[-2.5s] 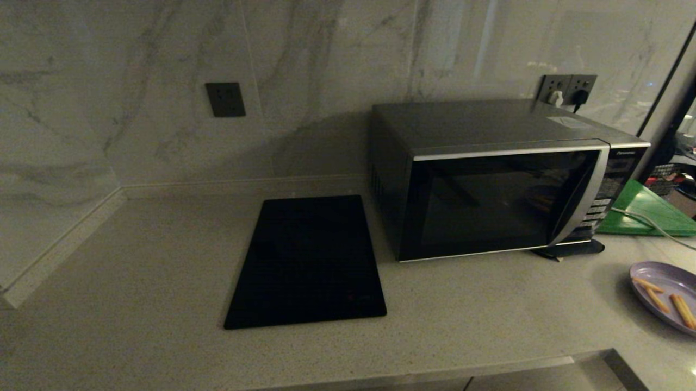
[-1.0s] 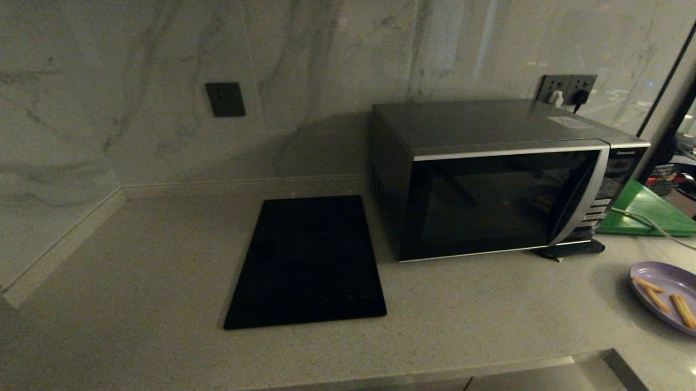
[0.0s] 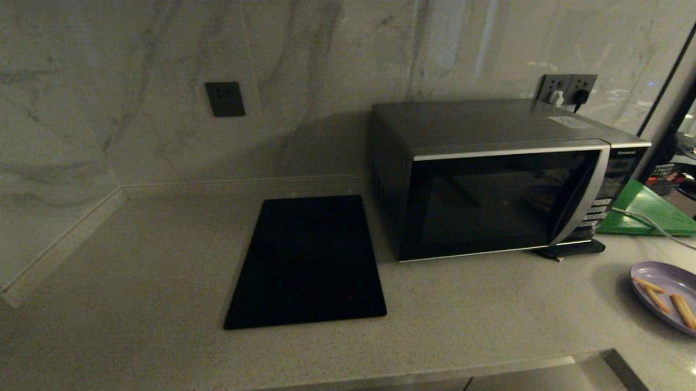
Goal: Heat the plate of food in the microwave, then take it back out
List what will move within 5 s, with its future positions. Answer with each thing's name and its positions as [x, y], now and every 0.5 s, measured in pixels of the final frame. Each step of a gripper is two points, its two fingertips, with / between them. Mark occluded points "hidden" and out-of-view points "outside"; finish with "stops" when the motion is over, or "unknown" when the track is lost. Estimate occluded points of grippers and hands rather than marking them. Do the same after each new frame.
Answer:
robot's right gripper: outside outside [665, 199]/outside [623, 180]/[682, 211] [600, 202]/[661, 231] [580, 202]/[637, 229] [560, 200]/[610, 225] [568, 199]/[617, 223] [583, 204]/[633, 228] [591, 209]/[629, 228] [593, 212]/[618, 225]

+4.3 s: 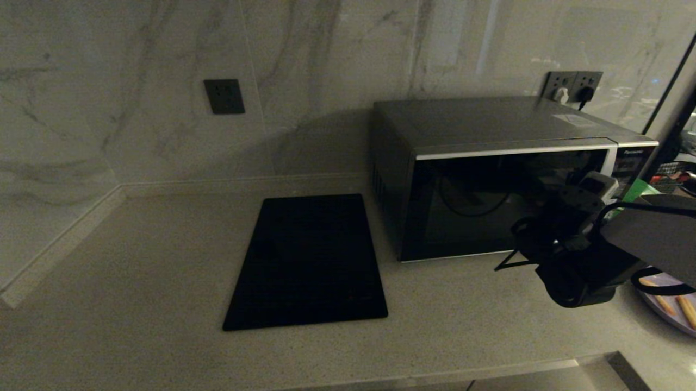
robot's right gripper: [588, 206]/[636, 230] [594, 212]/[620, 225] [595, 212]/[614, 222] [603, 216]/[605, 217] [591, 219]/[592, 220] [584, 207]/[586, 207] outside outside outside outside outside

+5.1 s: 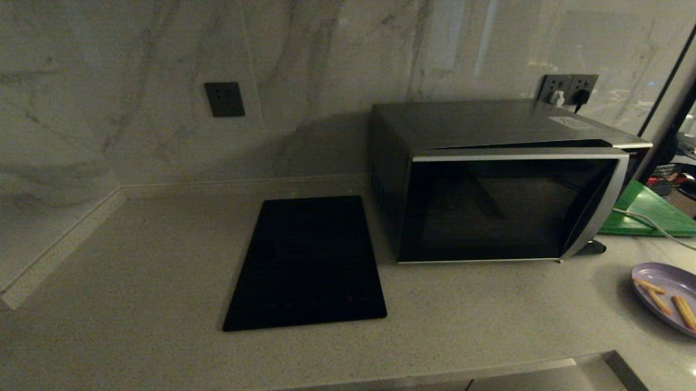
dark glass microwave door: [508, 207] [508, 207] [508, 207] [508, 207] [508, 207] [509, 208] [524, 220] [534, 264] [511, 296] [461, 306] [491, 301]
robot's right gripper: outside [650, 82]/[652, 82] [610, 116]/[611, 117] [613, 134]/[615, 135] [601, 142]/[602, 143] [599, 150]/[600, 150] [618, 169]/[620, 169] [659, 186]/[660, 186] [669, 237]/[671, 237] [633, 348]/[634, 347] outside

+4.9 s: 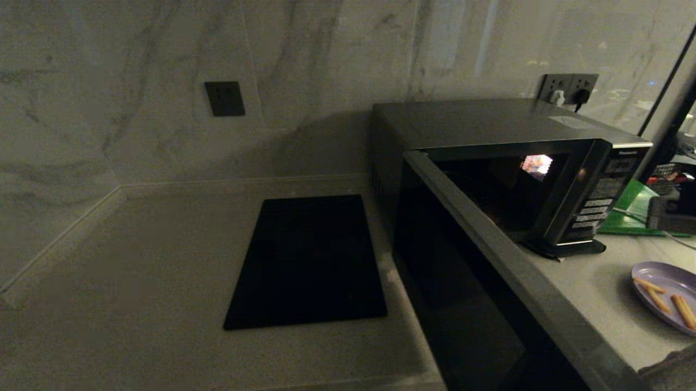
robot's right gripper: outside outside [670, 377]/[671, 376] outside outside outside outside outside outside outside outside

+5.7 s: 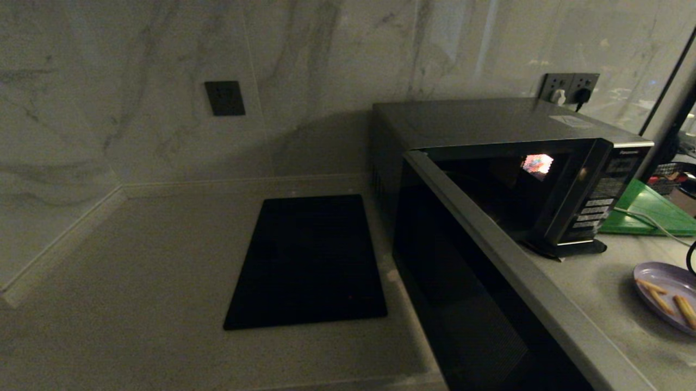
purple plate with fries: [677, 301] [684, 304] [686, 304] [686, 301] [685, 299] [685, 298] [684, 295] [684, 284] [667, 281] [620, 272] [574, 263]
robot's right gripper: outside outside outside outside outside outside outside outside outside outside [644, 300]/[646, 302]

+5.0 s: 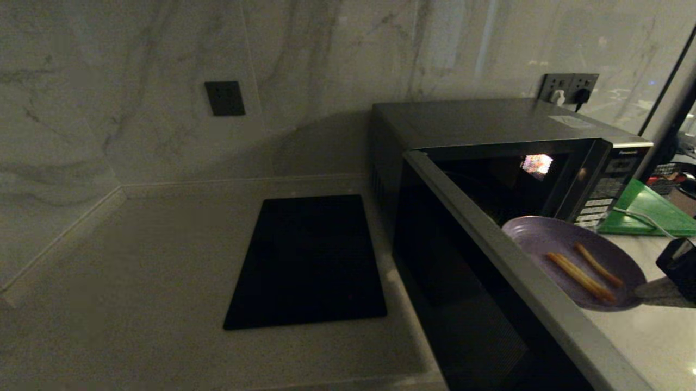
purple plate with fries: [574, 263] [533, 243] [514, 224] [493, 207] [478, 201] [468, 204] [463, 206] stops
robot's right gripper: [644, 300]/[646, 302] [589, 273]/[590, 275] [561, 247]/[562, 248] [534, 226]/[535, 227] [518, 220]/[519, 220] [509, 225]/[510, 226] [504, 228]/[505, 229] [503, 228]/[504, 229] [497, 218]/[514, 234] [501, 201]/[526, 225] [548, 216]/[571, 234]

